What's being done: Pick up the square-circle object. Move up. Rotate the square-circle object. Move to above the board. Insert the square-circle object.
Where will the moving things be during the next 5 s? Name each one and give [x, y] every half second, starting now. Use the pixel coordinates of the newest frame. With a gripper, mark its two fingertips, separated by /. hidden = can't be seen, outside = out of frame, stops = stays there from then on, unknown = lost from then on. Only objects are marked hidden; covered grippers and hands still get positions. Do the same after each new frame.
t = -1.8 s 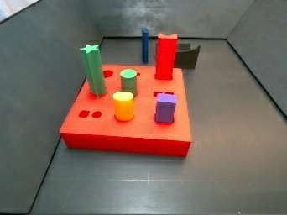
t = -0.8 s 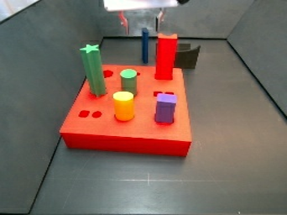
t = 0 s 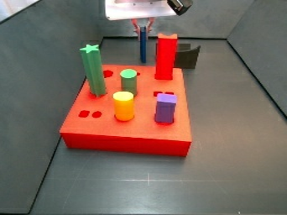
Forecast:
blue two-pronged square-circle peg: [143, 44] [144, 41] [145, 37] [139, 25] [132, 11] [125, 0] [123, 0] [123, 11] [124, 30] [126, 49] [126, 50]
gripper: [150, 40]/[138, 41] [150, 40]/[138, 41] [152, 36]/[140, 37] [148, 20]/[135, 21] outside outside outside [132, 4]/[118, 4] [132, 26]/[119, 25] [133, 44]/[121, 43] [133, 45]/[121, 45]

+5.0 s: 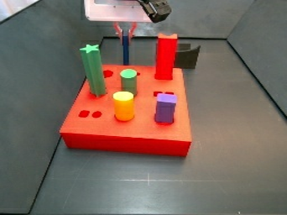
blue two-pronged square-circle peg: [126, 50] [126, 50] [126, 50] [126, 50] [126, 50] [126, 50] [126, 50] [126, 50] [126, 50] [126, 42] [127, 25]
gripper: [133, 45]/[121, 45] [141, 36]/[113, 36] [140, 22]/[111, 21] [139, 24]/[113, 20] [136, 25]/[116, 19] [132, 26]/[120, 18] [127, 27]/[125, 17] [124, 34]/[126, 23] [125, 51]/[126, 39] [127, 47]/[128, 42] [128, 26]/[129, 22]

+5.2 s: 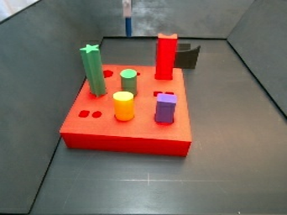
blue two-pronged square-circle peg: [128, 17] [129, 0] hidden hidden hidden hidden hidden hidden [111, 4] [77, 29] [72, 64]
gripper: [129, 16]/[129, 12] outside outside outside outside outside outside outside outside [87, 37]/[63, 36] [89, 69]/[66, 68]

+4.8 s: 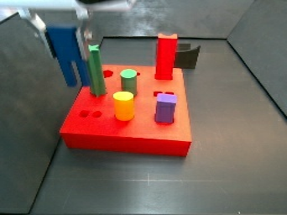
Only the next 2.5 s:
blue two-pronged square-circle peg: [69, 54] [77, 79] [83, 88] [80, 93] [79, 100] [78, 105]
red board with holes: [129, 110] [129, 110] [129, 110] [125, 111] [123, 112] [122, 113]
gripper: [85, 58]/[62, 58] [91, 81]/[69, 80] [96, 91]/[75, 90] [94, 95]/[73, 93] [92, 101]/[72, 98] [92, 108]/[72, 104]

